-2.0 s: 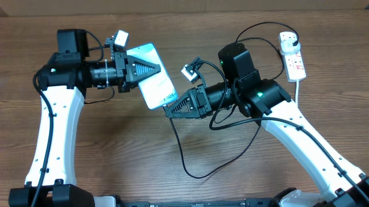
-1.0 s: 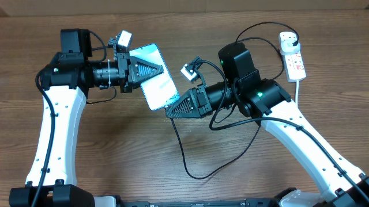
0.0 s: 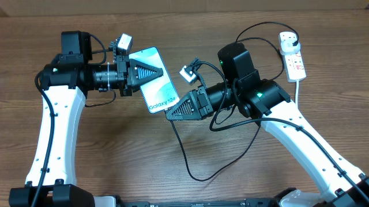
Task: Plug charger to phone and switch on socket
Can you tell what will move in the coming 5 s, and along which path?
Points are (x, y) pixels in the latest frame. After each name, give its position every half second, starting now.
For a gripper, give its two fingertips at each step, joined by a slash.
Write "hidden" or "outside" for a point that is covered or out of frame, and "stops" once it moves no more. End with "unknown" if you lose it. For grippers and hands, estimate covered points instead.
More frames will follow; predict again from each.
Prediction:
blue-screen smartphone: (154, 80) (154, 80) (154, 80) (154, 81) (153, 81) (154, 85) (175, 86) (192, 87) (193, 89) stops
black charger cable: (239, 98) (239, 98) (239, 98) (239, 98) (239, 98) (239, 99) (244, 101) (248, 102) stops
robot's left gripper: (162, 74)/(162, 74) (162, 75)/(162, 74) (162, 75)/(162, 75) (162, 75)/(162, 75) (160, 74)/(160, 74) (143, 83)/(143, 83) (176, 80)/(176, 79) (194, 85)/(194, 84) (195, 83)/(195, 83) (196, 87)/(196, 87) (194, 89)/(198, 87)
robot's right gripper: (169, 116)/(169, 116) (169, 116)/(169, 116) (169, 116)/(169, 116) (167, 115)/(169, 116) (165, 108)/(177, 111) (218, 92)/(241, 104) (231, 91)/(256, 102) (233, 96)/(258, 106) stops

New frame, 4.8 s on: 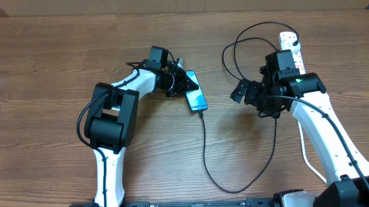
robot's left gripper: (195, 90)/(197, 89) (190, 91)/(198, 86) (174, 93)/(189, 84) (157, 94)/(176, 86) (144, 52)/(172, 43) (114, 60)/(148, 52) stops
robot's right gripper: (233, 97)/(258, 108) (233, 97)/(258, 108) (233, 97)/(258, 108) (234, 105)/(260, 114) (263, 74)/(294, 83) (310, 42)/(338, 55) (310, 51)/(335, 64) (304, 59)/(328, 72) (305, 57)/(329, 69) (303, 55)/(326, 67) (301, 56)/(324, 68)

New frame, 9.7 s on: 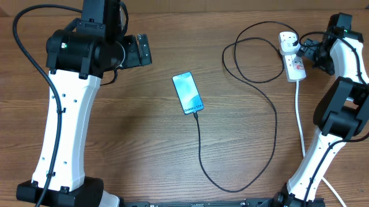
robot's right gripper: (302, 55)/(324, 68) (302, 54)/(324, 67) (302, 54)/(324, 67) (302, 55)/(325, 68) (302, 56)/(325, 68) (305, 61)/(328, 74) (346, 26)/outside (332, 56)/(364, 81) (321, 99)/(356, 117) (312, 101)/(345, 117) (301, 104)/(335, 119)

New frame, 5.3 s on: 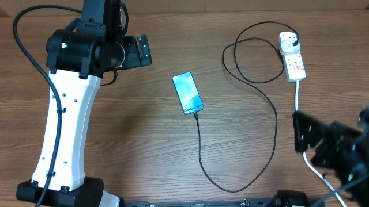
robot's left gripper: (112, 61)/(146, 53) (112, 61)/(146, 53) (112, 61)/(146, 53) (112, 61)/(146, 53) (112, 61)/(146, 53) (112, 61)/(146, 53) (112, 61)/(146, 53) (112, 61)/(146, 53) (112, 62)/(146, 54) (102, 81)/(137, 74) (91, 108)/(125, 100)
robot's right gripper: (295, 117)/(330, 124) (275, 121)/(308, 119) (262, 117)/(292, 110) (267, 112)/(299, 107) (261, 114)/(292, 109) (257, 118)/(288, 113) stops

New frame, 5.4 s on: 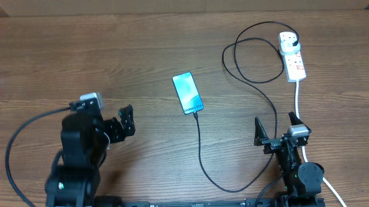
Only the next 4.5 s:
robot's left gripper: (98, 116)/(128, 109) (101, 127)/(130, 122) (100, 128)/(129, 125) (98, 123)/(127, 119) (93, 123)/(124, 120) stops

